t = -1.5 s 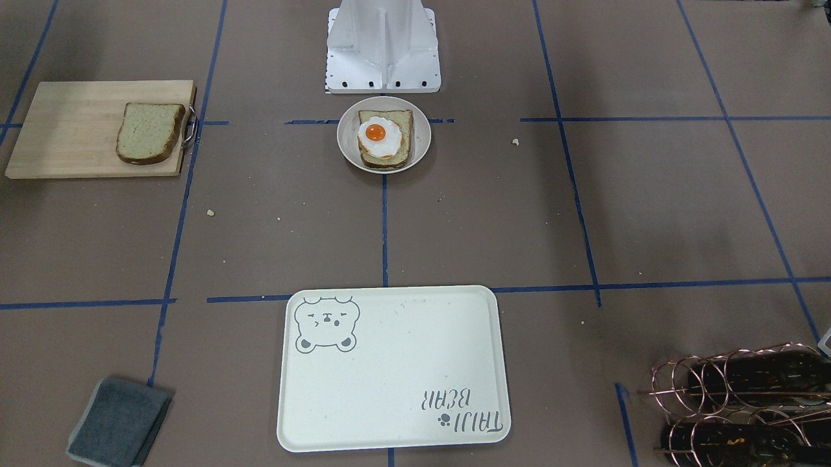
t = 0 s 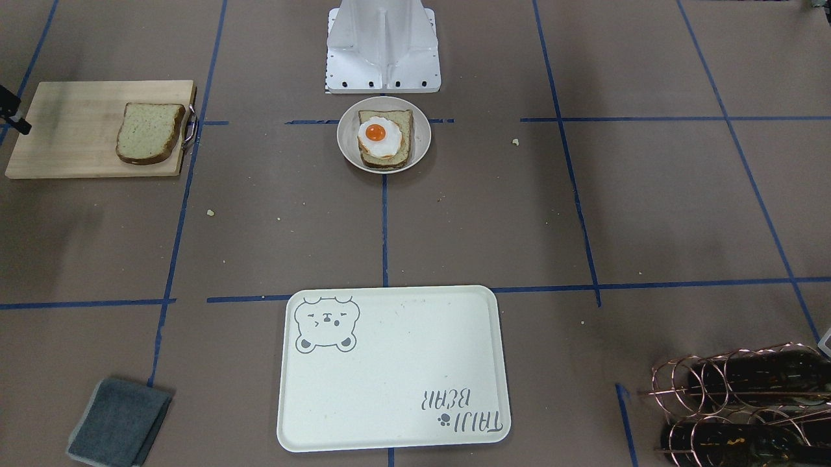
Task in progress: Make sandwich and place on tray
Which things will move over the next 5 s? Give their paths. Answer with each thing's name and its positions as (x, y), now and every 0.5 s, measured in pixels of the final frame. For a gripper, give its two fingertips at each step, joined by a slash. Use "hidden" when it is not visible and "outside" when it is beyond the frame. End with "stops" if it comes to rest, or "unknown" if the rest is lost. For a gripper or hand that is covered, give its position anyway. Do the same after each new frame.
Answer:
plain bread slice: (149, 132) (149, 132) (149, 132) (149, 132) (149, 132) (157, 127) (166, 121) (206, 119) (266, 119) (372, 130) (393, 134)
robot's right gripper: (22, 126)/outside (103, 134)/(64, 140) (123, 131)/(88, 137) (128, 130)/(97, 135) (129, 132)/(102, 136) (122, 136)/(117, 137) (130, 127)/(128, 127) (170, 107)/(169, 108) (280, 121)/(279, 121) (368, 129)/(367, 129) (372, 132)/(371, 132)

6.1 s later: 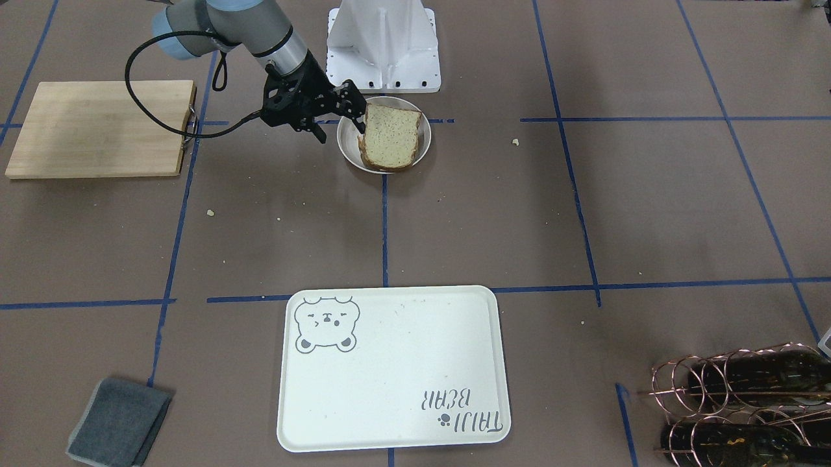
plain bread slice: (391, 137) (391, 137) (391, 137) (391, 137) (391, 137) (391, 137) (391, 137) (391, 137) (388, 174) (385, 223) (382, 272)
round white plate: (383, 135) (383, 135) (383, 135) (383, 135) (383, 135) (383, 135) (383, 135) (383, 135) (381, 171) (379, 219) (377, 267)
bread slice with egg topping: (386, 137) (386, 137) (386, 137) (386, 137) (386, 137) (386, 137) (386, 137) (386, 137) (384, 174) (382, 222) (379, 271)
robot's left gripper: outside outside outside/(781, 130) (629, 145)/(588, 110) (507, 135)/(470, 118) (451, 144)/(426, 138) (438, 141)/(421, 138) (430, 140)/(421, 138) (423, 135)/(422, 135) (434, 173)/(432, 172) (433, 256)/(431, 255)
robot's right gripper: (339, 133)/(295, 140) (228, 164)/(175, 168) (50, 163)/outside outside outside outside stops

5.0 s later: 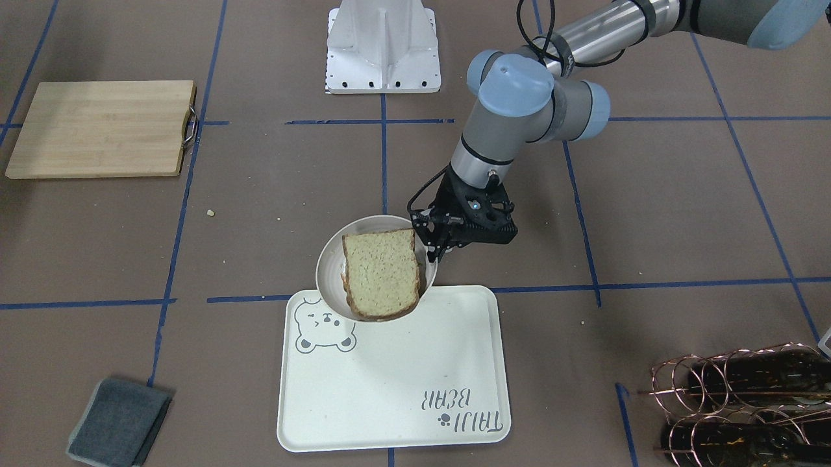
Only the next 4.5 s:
plain bread slice: (382, 274) (382, 328) (389, 347) (396, 361) (401, 370) stops
round white plate: (377, 269) (378, 322) (382, 339) (386, 351) (388, 358) stops
bread slice with egg topping: (379, 272) (380, 327) (383, 342) (386, 352) stops
robot's left gripper: (433, 259)/(431, 259) (439, 337)/(437, 337) (447, 346)/(436, 345) (503, 291)/(452, 278) (622, 191)/(570, 175) (820, 153)/(760, 138) outside/(829, 116) outside stops

